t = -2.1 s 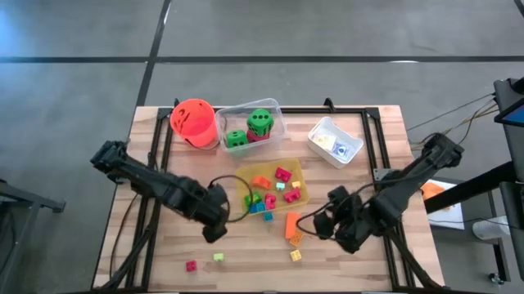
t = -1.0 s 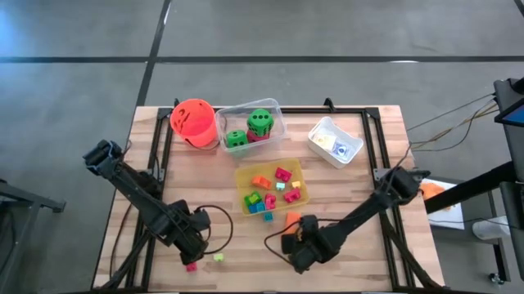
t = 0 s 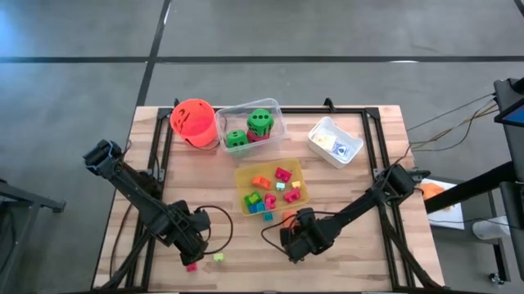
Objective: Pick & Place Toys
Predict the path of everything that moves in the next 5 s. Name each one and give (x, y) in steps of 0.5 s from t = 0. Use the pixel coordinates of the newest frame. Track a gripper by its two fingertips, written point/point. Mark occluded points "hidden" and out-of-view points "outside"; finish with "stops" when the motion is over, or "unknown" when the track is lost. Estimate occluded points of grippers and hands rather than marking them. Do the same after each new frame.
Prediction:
robot's left gripper: (190, 227)/(196, 245) (191, 226)/(197, 245) (192, 226)/(198, 245) (192, 227)/(198, 246) (188, 231)/(194, 250) (188, 232)/(194, 250) (183, 236)/(188, 255) (183, 236)/(189, 255) (183, 237)/(190, 256) (188, 236)/(197, 252) (216, 242)/(217, 263)
robot's right gripper: (301, 232)/(304, 232) (305, 236)/(308, 235) (294, 205)/(297, 204) (291, 186)/(293, 185) (288, 190)/(290, 188) (287, 193)/(289, 191) (286, 193)/(287, 190) (284, 194)/(288, 189) (281, 197)/(290, 186) (280, 196)/(289, 184) (284, 206)/(293, 193)

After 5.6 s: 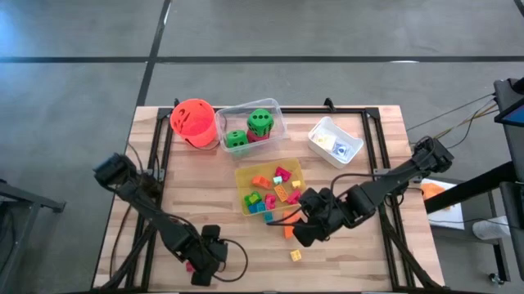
robot's left gripper: (220, 253)/(217, 268) (221, 252)/(219, 265) (220, 252)/(219, 264) (223, 260)/(223, 265) (229, 253)/(228, 258) (254, 216)/(255, 219) (251, 182)/(253, 185) (251, 184)/(252, 187) stops
robot's right gripper: (292, 223)/(302, 210) (293, 222)/(302, 210) (292, 222)/(302, 210) (292, 222)/(302, 210) (292, 222)/(302, 209) (298, 217)/(308, 204) (303, 203)/(313, 189) stops

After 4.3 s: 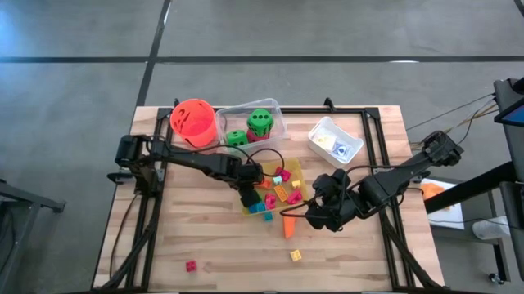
pinkish red toy brick: (191, 265) (191, 265) (191, 265) (191, 265) (191, 265) hidden hidden hidden hidden hidden (201, 264)
robot's left gripper: (248, 185)/(250, 188) (248, 185)/(250, 188) (245, 184)/(251, 195) (242, 181)/(249, 193) (219, 209)/(220, 225) (194, 264)/(192, 282) (190, 261)/(190, 278) (192, 257)/(193, 273) (194, 256)/(194, 273) (192, 260)/(192, 271) (193, 265)/(195, 272)

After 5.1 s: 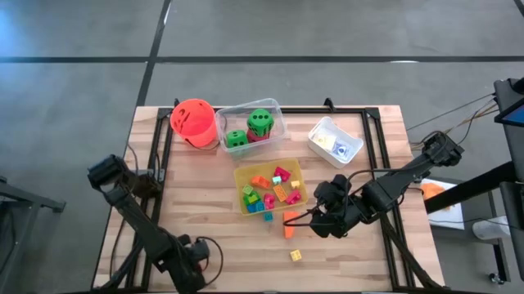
pinkish red toy brick: (201, 264) (242, 222) (259, 190) hidden hidden hidden hidden hidden hidden (247, 185) (247, 185)
robot's left gripper: (197, 266)/(199, 273) (236, 232)/(239, 237) (261, 183)/(265, 186) (252, 182)/(255, 187) (250, 183)/(252, 188) (247, 182)/(250, 188) (247, 181)/(250, 189) (245, 180)/(250, 190) (241, 176)/(249, 193) (240, 191)/(243, 211) (228, 202)/(230, 222)
robot's right gripper: (308, 210)/(317, 195) (307, 209)/(317, 195) (309, 212)/(318, 198) (307, 210)/(317, 196) (303, 207)/(315, 198) (300, 204)/(312, 195) (300, 202)/(312, 194) (300, 202)/(312, 194) (302, 213)/(314, 207) (296, 234)/(309, 228) (286, 258)/(301, 251)

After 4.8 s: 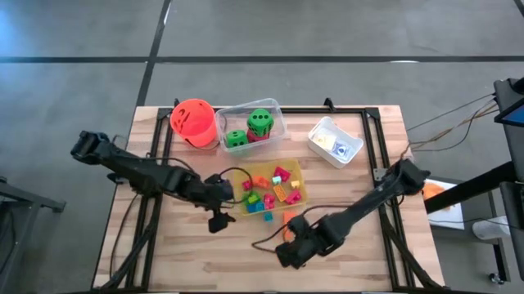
robot's left gripper: (232, 200)/(235, 220) (226, 211)/(224, 232) (222, 221)/(217, 243) stops
robot's right gripper: (288, 252)/(302, 245) (283, 261)/(298, 255) (284, 261)/(298, 254) (284, 260)/(299, 253) (279, 259)/(294, 253) (286, 254)/(301, 247) (287, 256)/(301, 248) (287, 255)/(298, 250) (290, 254)/(296, 251) (284, 253)/(289, 249) (279, 214)/(285, 210)

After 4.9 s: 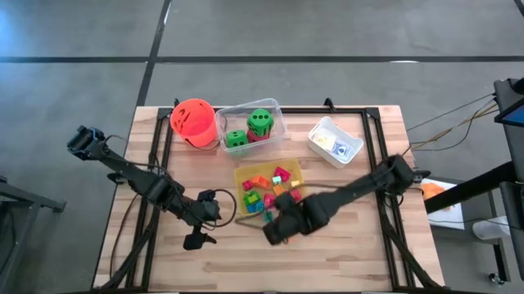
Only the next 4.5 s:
robot's left gripper: (221, 220)/(216, 242) (221, 220)/(216, 242) (220, 222)/(214, 244) (221, 222)/(215, 245) (220, 222)/(214, 245) (220, 222)/(214, 245) (220, 223)/(214, 245) (220, 223)/(214, 245) (228, 228)/(218, 251) (226, 231)/(216, 253)
robot's right gripper: (280, 224)/(286, 220) (277, 185)/(283, 181) (279, 188)/(284, 185) (284, 188)/(289, 185) (284, 188)/(289, 185) (282, 189)/(291, 184) (279, 190)/(292, 183) (282, 208)/(298, 203) (280, 225)/(297, 223) (281, 228)/(297, 226)

